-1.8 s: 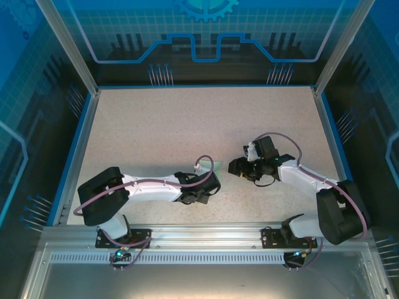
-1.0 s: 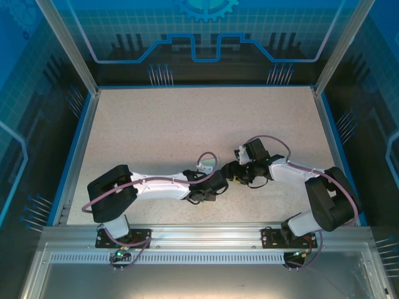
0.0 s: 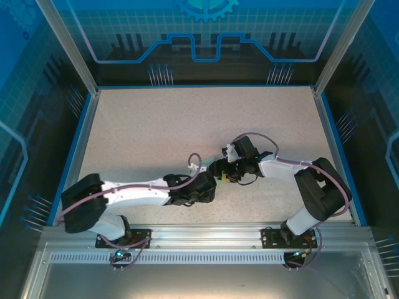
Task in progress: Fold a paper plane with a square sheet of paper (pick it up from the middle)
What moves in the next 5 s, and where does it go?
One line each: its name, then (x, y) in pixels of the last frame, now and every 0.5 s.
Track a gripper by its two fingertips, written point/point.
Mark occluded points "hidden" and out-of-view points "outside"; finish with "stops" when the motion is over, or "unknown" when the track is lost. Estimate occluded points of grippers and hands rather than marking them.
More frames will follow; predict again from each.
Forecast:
robot's left gripper: (198, 191)/(210, 192) (183, 193)/(189, 191) (194, 193)/(197, 192) (200, 198)/(204, 198) (200, 199)/(204, 199) (200, 199)/(205, 200) (201, 198)/(207, 199) (200, 199)/(206, 199) (200, 199)/(205, 200) (195, 196)/(203, 197) (200, 197)/(208, 198)
robot's right gripper: (208, 174)/(218, 178) (207, 176)/(217, 179) (205, 175)/(215, 178) (206, 178)/(213, 179) (205, 180)/(211, 181) (209, 181)/(211, 182) (211, 183)/(212, 183) (210, 182)/(212, 182) (211, 182)/(214, 183) (210, 181)/(214, 182) (209, 175)/(213, 176)

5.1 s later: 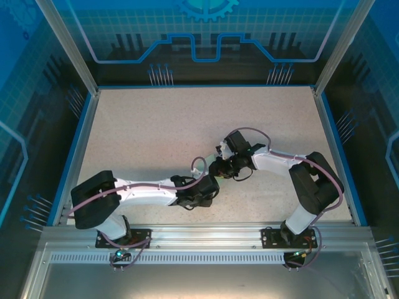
robot's left gripper: (200, 197)/(208, 198) (203, 195)/(212, 195) (204, 195)/(208, 195) (205, 195)/(205, 195) (202, 195)/(203, 195) stops
robot's right gripper: (209, 175)/(213, 176) (209, 175)/(213, 176) (209, 175)/(213, 176) (209, 175)/(213, 176) (208, 174)/(213, 175) (208, 167)/(217, 170) (210, 174)/(213, 175) (201, 176)/(204, 176) stops

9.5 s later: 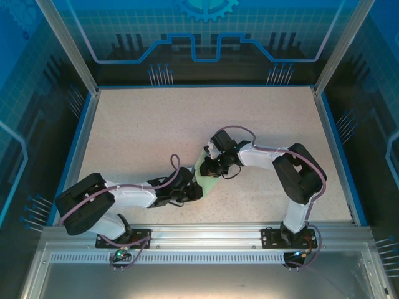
robot's left gripper: (199, 193)/(201, 193) (199, 194)/(200, 194) (200, 194)/(200, 194) (200, 194)/(201, 194) (193, 195)/(197, 194) (179, 191)/(185, 189) (193, 187)/(199, 184) (199, 183)/(204, 181) stops

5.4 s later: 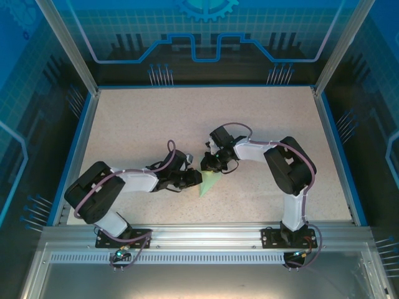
robot's left gripper: (198, 181)/(202, 180) (200, 187)/(204, 186) (200, 190)/(201, 190) (202, 189)/(202, 189) (202, 189)/(202, 189) (199, 187)/(203, 186) (205, 182)/(208, 181) (205, 189)/(208, 188) (206, 190)/(210, 189) (207, 197)/(210, 196) (204, 192)/(207, 191)

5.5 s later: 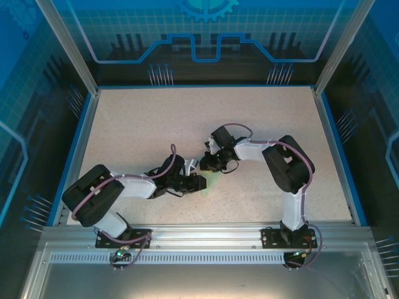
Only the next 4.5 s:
robot's right gripper: (201, 170)/(203, 170) (201, 170)/(203, 170) (204, 168)/(207, 169) (202, 172)/(204, 173) (203, 172)/(206, 172) (206, 165)/(208, 166) (210, 155)/(212, 157) (215, 148)/(218, 149) (205, 160)/(209, 161) (206, 164)/(209, 165)

